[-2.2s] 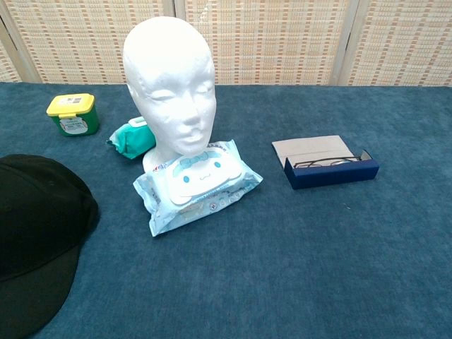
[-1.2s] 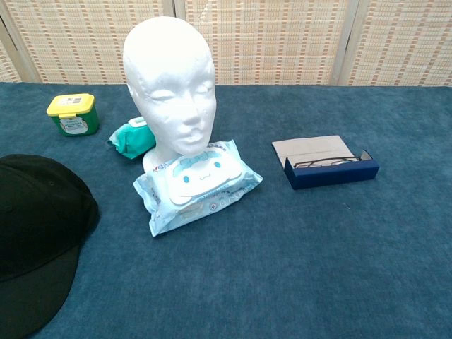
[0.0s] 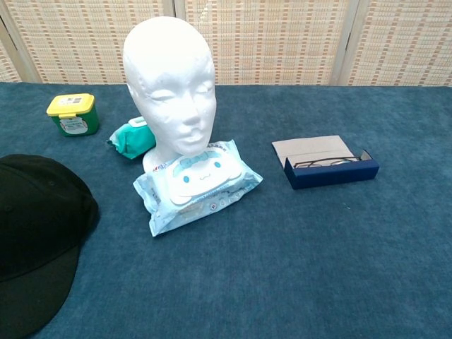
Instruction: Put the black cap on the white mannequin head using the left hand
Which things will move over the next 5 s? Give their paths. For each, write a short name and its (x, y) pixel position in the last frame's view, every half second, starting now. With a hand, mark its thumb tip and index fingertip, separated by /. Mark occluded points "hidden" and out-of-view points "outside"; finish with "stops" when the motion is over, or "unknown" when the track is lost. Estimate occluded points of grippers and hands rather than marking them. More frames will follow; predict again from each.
black baseball cap: (14, 237) (14, 237) (14, 237) (14, 223) (13, 201) (12, 187) stops

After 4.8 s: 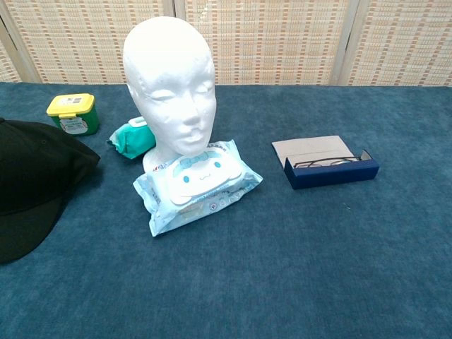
black baseball cap: (11, 184) (11, 184) (11, 184) (12, 167) (16, 154) (19, 147) (21, 142) (21, 140) (21, 138) (20, 129) (20, 114)

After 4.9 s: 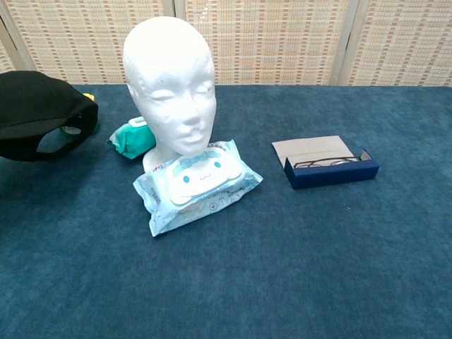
black baseball cap: (20, 115) (22, 109) (22, 73) (25, 48) (43, 18) (70, 4) (106, 3) (149, 21) (161, 47) (158, 55) (161, 62)
left robot hand: outside outside outside outside outside (20, 10)/(4, 2) (51, 9)/(26, 7) (106, 52)/(81, 44) (121, 85)/(85, 93) (116, 102)/(80, 113) (114, 135)/(127, 72)

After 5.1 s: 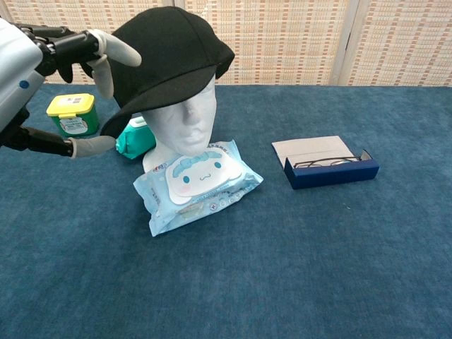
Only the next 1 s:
left robot hand: (114, 142)/(139, 61) (92, 147)/(116, 56) outside

